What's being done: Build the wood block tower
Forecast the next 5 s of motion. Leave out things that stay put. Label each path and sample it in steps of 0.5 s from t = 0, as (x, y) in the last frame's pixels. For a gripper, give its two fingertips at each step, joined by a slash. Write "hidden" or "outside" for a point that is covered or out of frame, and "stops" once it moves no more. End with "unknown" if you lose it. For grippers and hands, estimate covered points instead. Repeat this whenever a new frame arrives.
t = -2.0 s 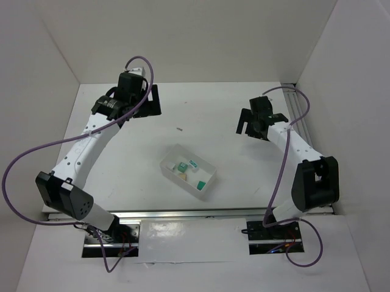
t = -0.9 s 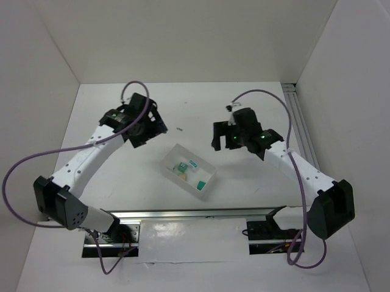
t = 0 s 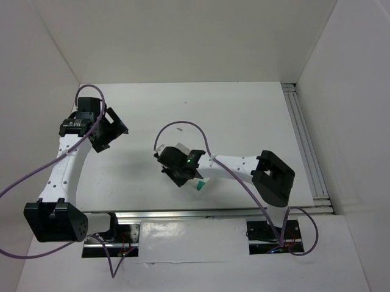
white perforated plastic bin: (187, 170) (177, 149) (159, 142) (152, 143) (153, 145) (153, 143) (149, 124) (207, 90) (244, 106) (252, 105) (252, 105)
dark green cube: (200, 185) hidden hidden hidden hidden (177, 156) stops
tan wood block: hidden hidden hidden hidden (179, 152) (191, 147) stops
robot's left gripper: (109, 145)/(126, 132) (103, 143)/(120, 130) (103, 142)/(120, 128) (101, 141)/(119, 128) (101, 141)/(119, 128) (102, 141)/(119, 128) (95, 138)/(113, 125) (95, 136)/(114, 123) (113, 139)/(132, 129) (119, 140)/(138, 132) (114, 139)/(134, 132)
robot's right gripper: (178, 181)/(178, 181) (164, 147)/(164, 147) (148, 132)/(148, 132) (149, 135)/(149, 135) (152, 133)/(152, 133) (150, 130)/(150, 130) (147, 120)/(147, 120) (196, 88)/(196, 88) (233, 100)/(233, 100) (233, 93)/(248, 95) (181, 105)/(200, 101)

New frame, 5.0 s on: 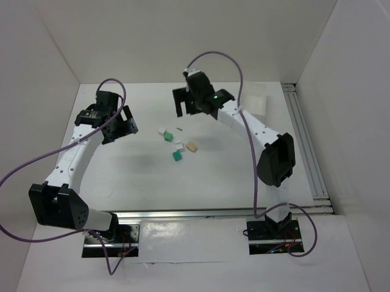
tan wood block: (191, 147) (191, 147) (191, 147) (191, 147) (201, 145) (205, 144) stops
white block with teal face: (179, 146) (179, 146) (179, 146) (180, 147) (185, 148) (189, 145) (189, 145) hidden (191, 144) hidden hidden
robot's left gripper: (114, 140)/(134, 132) (116, 149)/(136, 142) (119, 151)/(138, 144) (120, 151)/(139, 144) (123, 152)/(142, 145) (124, 149)/(143, 142) stops
robot's right gripper: (179, 111)/(197, 107) (182, 142)/(196, 140) (168, 147)/(181, 144) (175, 147)/(185, 144) (182, 149)/(194, 146) (183, 140)/(196, 138) (182, 150)/(194, 146) (190, 148)/(197, 146) (185, 146)/(197, 144) (170, 153)/(183, 149) (174, 156)/(180, 154)

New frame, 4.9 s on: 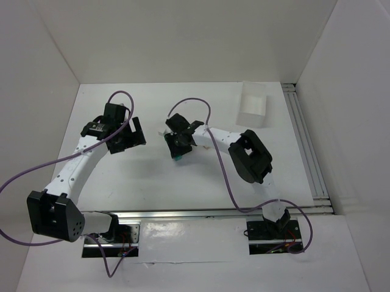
dark green cube: (177, 156) (188, 151) (191, 149) (191, 149) (191, 149) (191, 149) (191, 149) (193, 149) (193, 150) (193, 150) hidden
light green patterned cube: hidden (168, 137) (168, 137) (168, 137) (168, 137) (168, 137) hidden (185, 148) (184, 148) (184, 148) hidden
robot's right gripper: (172, 157)/(180, 155) (184, 150)/(190, 150) (187, 149)/(200, 148) (162, 126)/(178, 126) (163, 137)/(176, 136) (164, 134)/(173, 134) (171, 138)/(177, 137) (179, 145)/(185, 144) (177, 146)/(187, 145) (178, 144)/(197, 144) (180, 153)/(199, 154)

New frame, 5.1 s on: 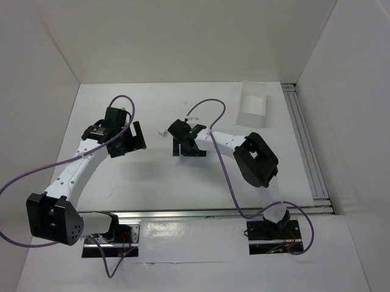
robot's right gripper: (180, 154)/(199, 155) (176, 150)/(194, 150) (178, 149)/(192, 149) (180, 150)/(193, 149) (185, 155)/(201, 154) (180, 145)/(198, 143) (185, 134)/(198, 134) (189, 139)/(195, 139) (196, 131)/(211, 133) (186, 137)/(204, 137) (185, 137)/(202, 133)

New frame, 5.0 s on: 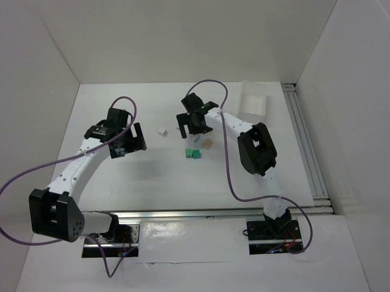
white block with teal face: (196, 138) (195, 138) (195, 138) (195, 137) hidden hidden (193, 150) stops
robot's right gripper: (185, 137)/(202, 133) (187, 141)/(201, 134) (190, 141)/(199, 137) (191, 138)/(201, 136) (187, 142)/(198, 142) (185, 146)/(196, 146) (187, 150)/(197, 150) (187, 152)/(199, 153) (186, 153)/(201, 153) (186, 152)/(201, 152) (188, 150)/(198, 149)

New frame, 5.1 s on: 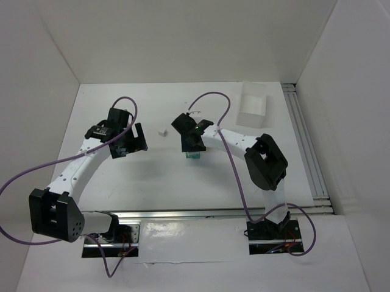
white block with teal face: (193, 153) (193, 153) (190, 148) (190, 140) (194, 133) (194, 131) (194, 131) (194, 132) (192, 130) (191, 130) (190, 127)
robot's left gripper: (126, 154)/(145, 149) (126, 155)/(146, 149) (126, 155)/(146, 149) (126, 155)/(146, 149) (126, 155)/(146, 149) (126, 155)/(146, 149) (126, 155)/(146, 150) (126, 156)/(146, 150) (126, 156)/(146, 150) (149, 135)/(165, 136) (171, 129)/(183, 135)
robot's right gripper: (188, 150)/(198, 149) (189, 149)/(199, 149) (189, 149)/(199, 149) (182, 131)/(192, 131) (188, 129)/(201, 129) (186, 127)/(197, 126) (186, 131)/(195, 129) (189, 132)/(193, 131) (189, 130)/(190, 129) (191, 121)/(192, 122) (191, 128)/(191, 128)

